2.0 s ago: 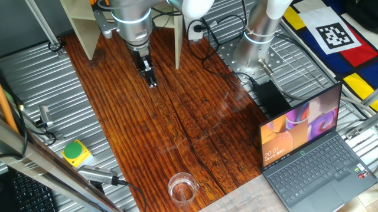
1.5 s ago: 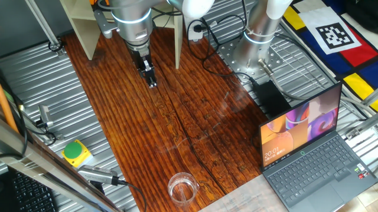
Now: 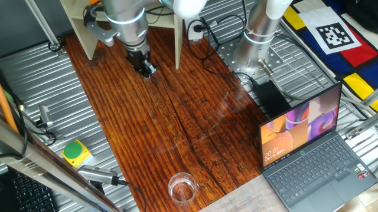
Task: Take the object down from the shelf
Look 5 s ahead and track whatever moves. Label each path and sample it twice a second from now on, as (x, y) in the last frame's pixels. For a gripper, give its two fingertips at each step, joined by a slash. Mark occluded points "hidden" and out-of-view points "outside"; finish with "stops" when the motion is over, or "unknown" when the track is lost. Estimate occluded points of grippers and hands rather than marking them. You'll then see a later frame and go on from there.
gripper: (147, 79)/(146, 78) (146, 78)/(146, 78) (147, 78)/(147, 78) (147, 80)/(147, 80) (148, 80)/(148, 80) (148, 80)/(148, 80) (147, 80)/(147, 80) (148, 80)/(148, 80) (148, 80)/(148, 80) (140, 66)/(139, 66) (130, 43)/(125, 42)

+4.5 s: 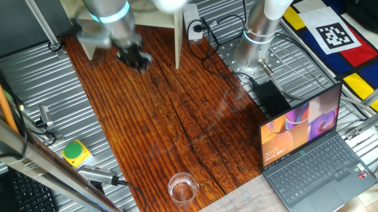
gripper: (142, 72)/(142, 72) (132, 46)/(127, 46) (125, 32)/(120, 32) (125, 31)/(120, 31) (125, 31)/(120, 31) (125, 31)/(120, 31) (125, 31)/(120, 32) (118, 19)/(107, 20) (118, 6)/(97, 7) (115, 2)/(93, 3) outside/(89, 0)

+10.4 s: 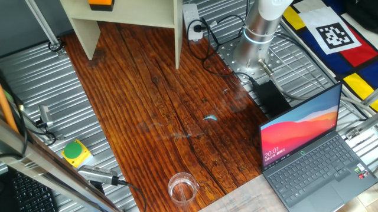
orange box with red button: (102, 1) (101, 2) (100, 5) (102, 9) (105, 17) (109, 26) (115, 37) (121, 49) (128, 58) stops
gripper: outside outside (109, 2)/(88, 1) (110, 7)/(88, 6) (113, 17)/(91, 14) (118, 26)/(96, 22) (124, 38)/(103, 33) (128, 50)/(108, 45) (134, 58)/(115, 53) stops

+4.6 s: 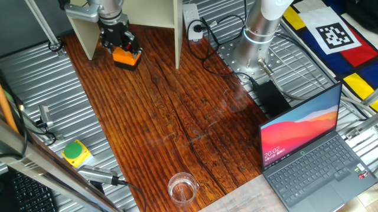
orange box with red button: (127, 57) (126, 56) (126, 56) (132, 68) (137, 78) (143, 89) (147, 93) (149, 95) stops
gripper: (135, 57)/(115, 53) (135, 55)/(114, 55) (135, 54)/(114, 56) (139, 67)/(119, 66) (146, 84)/(127, 81) (151, 91)/(133, 87) (155, 95)/(136, 90) (156, 96)/(138, 91) stops

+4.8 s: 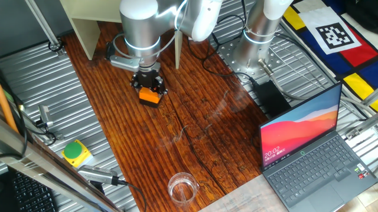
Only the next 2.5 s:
gripper: (159, 97)/(140, 92) (158, 96)/(140, 92) (158, 96)/(139, 92) (158, 96)/(139, 92) (156, 91)/(133, 88) (144, 75)/(125, 74)

